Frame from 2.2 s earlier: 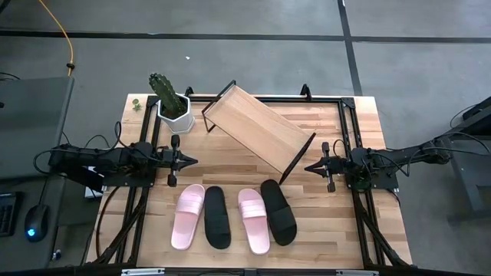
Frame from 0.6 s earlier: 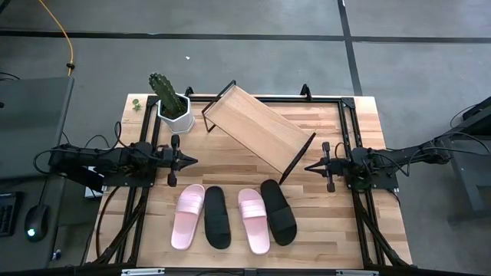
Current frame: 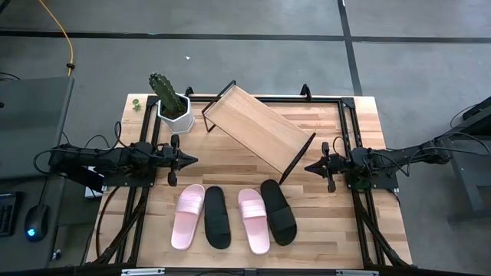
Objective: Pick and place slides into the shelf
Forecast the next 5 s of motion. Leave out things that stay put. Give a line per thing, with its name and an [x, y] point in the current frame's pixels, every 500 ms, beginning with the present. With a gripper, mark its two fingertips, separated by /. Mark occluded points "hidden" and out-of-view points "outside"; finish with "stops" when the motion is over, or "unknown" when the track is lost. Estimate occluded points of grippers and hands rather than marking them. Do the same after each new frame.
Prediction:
robot's left gripper: [198, 161]/[198, 161] [197, 157]/[197, 157] [180, 141]/[180, 141] [167, 119]/[167, 119] [182, 109]/[181, 109] [190, 118]/[190, 118] [192, 101]/[192, 101] [197, 129]/[197, 129] [200, 139]/[200, 139] [206, 166]/[206, 166] [209, 178]/[209, 178]
robot's right gripper: [304, 169]/[304, 169] [307, 163]/[307, 163] [325, 148]/[325, 148] [336, 135]/[336, 135] [330, 124]/[330, 124] [320, 126]/[320, 126] [320, 121]/[320, 121] [296, 128]/[296, 128] [289, 136]/[289, 136] [291, 150]/[291, 150] [286, 169]/[286, 169]

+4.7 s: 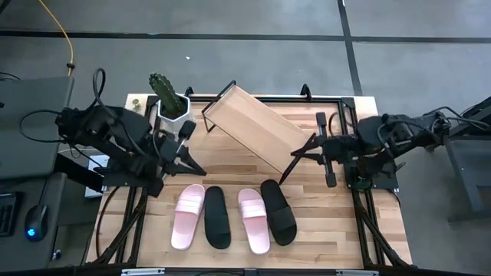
robot's left gripper: [207, 174]/[207, 174] [208, 185]/[208, 185] [201, 197]/[201, 197] [202, 203]/[202, 203] [202, 209]/[202, 209] stops
robot's right gripper: [290, 157]/[290, 157] [284, 176]/[284, 176] [276, 191]/[276, 191] [274, 207]/[274, 207] [266, 215]/[266, 215] [264, 222]/[264, 221] [261, 227]/[260, 222] [260, 227]/[259, 216] [257, 227]/[255, 214] [254, 216]/[252, 204] [254, 216]/[253, 204]

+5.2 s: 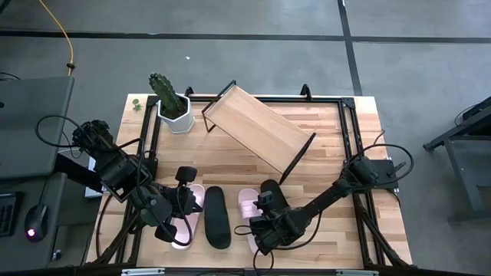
pink slide sandal: [254, 221] [253, 220] [253, 218] [252, 215] [251, 205] [249, 194] [251, 185] [251, 181] [250, 182] [250, 187] [250, 198]
robot's right gripper: [254, 214]/[253, 203] [253, 211]/[253, 205] [253, 208]/[253, 208] [253, 204]/[253, 204] [251, 196]/[251, 196] [251, 184]/[251, 184] [258, 170]/[258, 170] [257, 166]/[257, 166] [253, 164]/[253, 164] [256, 174]/[256, 174] [254, 184]/[254, 184]

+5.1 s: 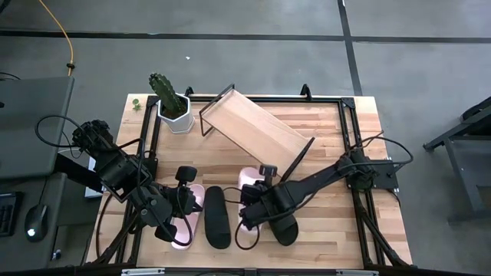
pink slide sandal: [250, 200] [259, 203] [259, 201] [259, 199] [259, 197] [257, 192] [256, 189] [257, 190] [255, 191] [249, 177] [248, 162]
robot's right gripper: [254, 186]/[254, 186] [266, 189]/[266, 189] [268, 188]/[268, 188] [267, 186]/[267, 186] [267, 185]/[267, 185] [265, 176]/[265, 176] [264, 170]/[264, 170] [266, 179]/[266, 179] [259, 178]/[259, 178] [255, 162]/[255, 162] [255, 149]/[255, 149]

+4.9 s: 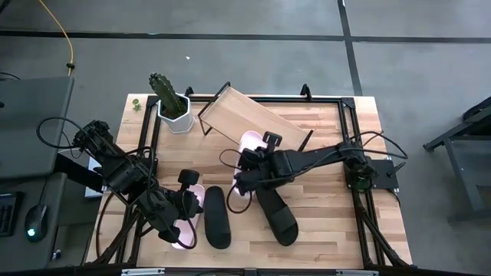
pink slide sandal: [247, 163] [250, 155] [273, 135] [294, 132] [294, 132] [290, 132] [288, 134] [287, 138] [286, 141] stops
robot's right gripper: [255, 151]/[255, 151] [259, 140]/[259, 140] [284, 119]/[284, 119] [308, 120]/[308, 120] [308, 119]/[308, 119] [299, 123]/[299, 123] [294, 124]/[294, 124] [292, 130]/[292, 130] [295, 134]/[295, 134] stops

